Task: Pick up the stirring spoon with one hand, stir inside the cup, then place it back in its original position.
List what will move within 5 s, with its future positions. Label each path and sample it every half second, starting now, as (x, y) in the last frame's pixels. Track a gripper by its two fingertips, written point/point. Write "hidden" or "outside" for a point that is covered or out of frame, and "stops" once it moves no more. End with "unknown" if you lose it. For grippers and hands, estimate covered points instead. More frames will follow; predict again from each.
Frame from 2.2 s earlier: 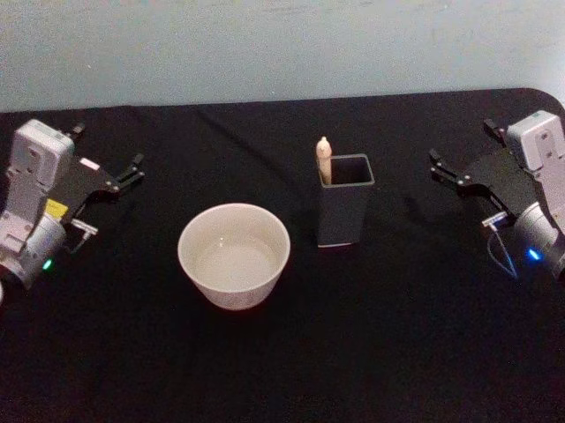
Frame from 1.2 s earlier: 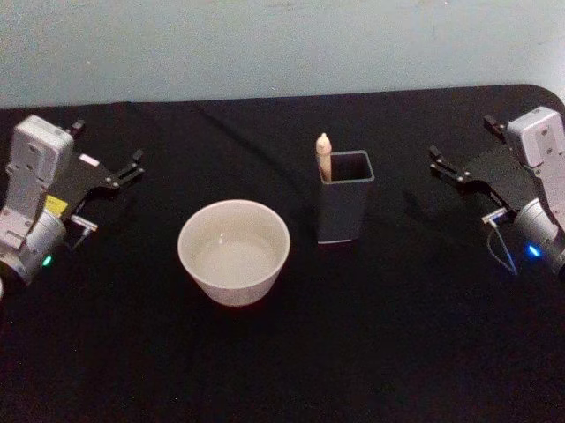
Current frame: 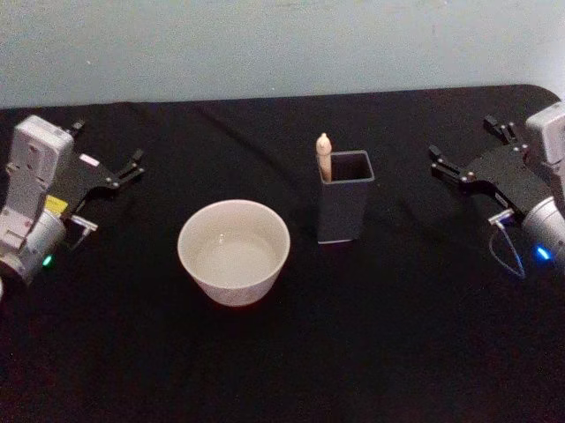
metal spoon with beige handle: (326, 180) (326, 180) (326, 180) (326, 180) (326, 180) (326, 180) (326, 180) (326, 180) (326, 180) (331, 161) (336, 142)
robot's right gripper: (434, 148)/(487, 120) (411, 161)/(460, 131) (359, 183)/(401, 148) (322, 187)/(362, 152) (303, 172)/(343, 137) (291, 164)/(332, 130) (292, 164)/(333, 130) (298, 158)/(326, 135) (309, 151)/(318, 143) (311, 148)/(319, 142) (325, 119)/(333, 113)

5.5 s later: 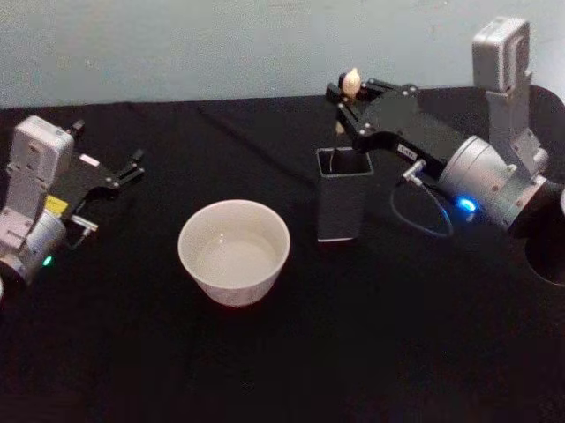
metal spoon with beige handle: (342, 123) (322, 118) (303, 113) (260, 157) (246, 195) (246, 213) (252, 222) (255, 226) (255, 229) (255, 232) (252, 228)
robot's right gripper: (333, 85)/(342, 78) (338, 50)/(348, 42) (294, 67)/(303, 59) (245, 114)/(253, 105) (231, 157)/(238, 148) (228, 180)/(236, 171) (238, 191)/(245, 182) (241, 196)/(248, 187) (243, 202)/(250, 193) (242, 202)/(249, 193) (237, 197)/(243, 188)

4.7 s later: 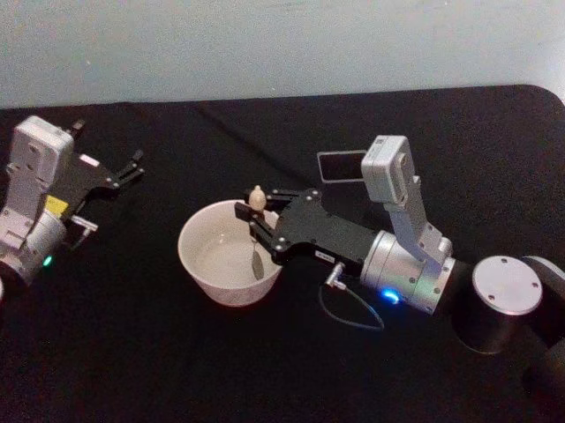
metal spoon with beige handle: (255, 234) (252, 227) (260, 230) (245, 251) (230, 242) (244, 235) (257, 227) (251, 236) (236, 237) (240, 222) (250, 215)
robot's right gripper: (240, 203)/(247, 194) (236, 194)/(243, 185) (244, 198)/(251, 189) (228, 220)/(235, 210) (214, 210)/(221, 200) (225, 194)/(232, 185) (241, 193)/(248, 184) (236, 208)/(243, 199) (219, 207)/(226, 197) (220, 192)/(227, 183) (237, 183)/(244, 174)

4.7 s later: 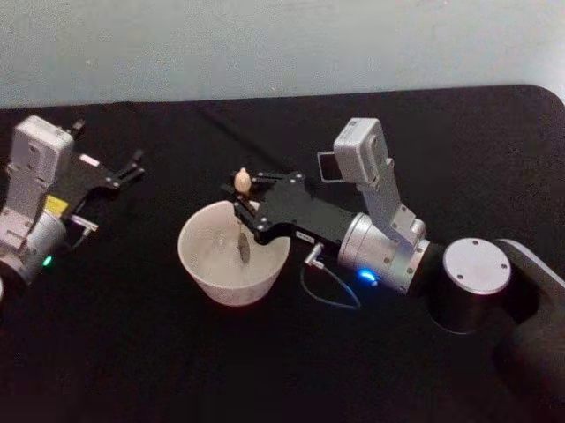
metal spoon with beige handle: (241, 216) (256, 214) (252, 229) (244, 236) (232, 233) (238, 220) (248, 217) (249, 227) (236, 235) (234, 223) (246, 216)
robot's right gripper: (225, 185)/(232, 177) (243, 183)/(250, 175) (242, 197)/(249, 189) (231, 207)/(238, 199) (216, 201)/(223, 192) (221, 183)/(228, 175) (238, 179)/(246, 171) (239, 195)/(246, 187) (221, 206)/(227, 197) (218, 188)/(225, 180) (233, 182)/(240, 174)

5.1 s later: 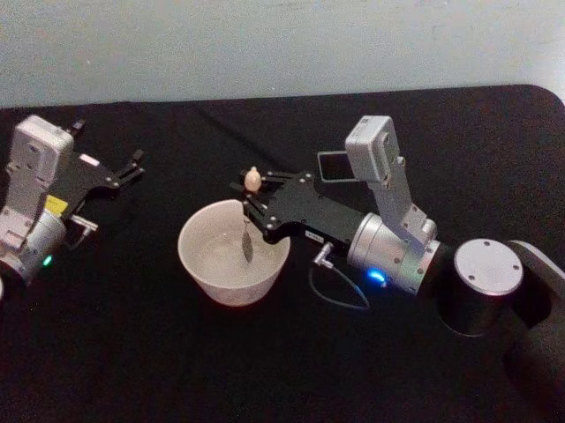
metal spoon with beige handle: (248, 215) (250, 202) (252, 189) (250, 149) (298, 108) (322, 114) (345, 119) (354, 130) (352, 144) (350, 158) (348, 163)
robot's right gripper: (235, 184)/(242, 176) (235, 186)/(243, 178) (239, 157)/(247, 148) (239, 110)/(247, 100) (293, 64)/(302, 55) (337, 69)/(346, 61) (353, 80)/(362, 72) (347, 93)/(356, 86) (346, 106)/(355, 100) (346, 121)/(355, 116) (342, 129)/(351, 124)

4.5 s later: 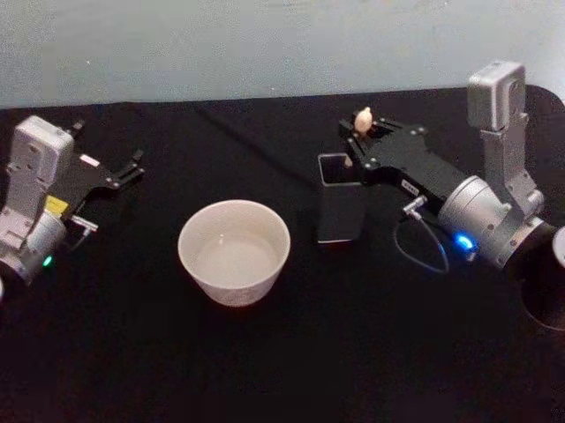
metal spoon with beige handle: (350, 158) (348, 163) (346, 169) (345, 174) (340, 177) (323, 171) (327, 178) stops
robot's right gripper: (346, 121)/(355, 116) (342, 129)/(351, 124) (342, 133)/(352, 128) (339, 141)/(348, 135) (338, 143)/(347, 138) (326, 147)/(355, 130) (317, 154)/(366, 125) (343, 103)/(397, 79) (406, 125)/(462, 109) (399, 153)/(452, 135) (399, 151)/(452, 133)

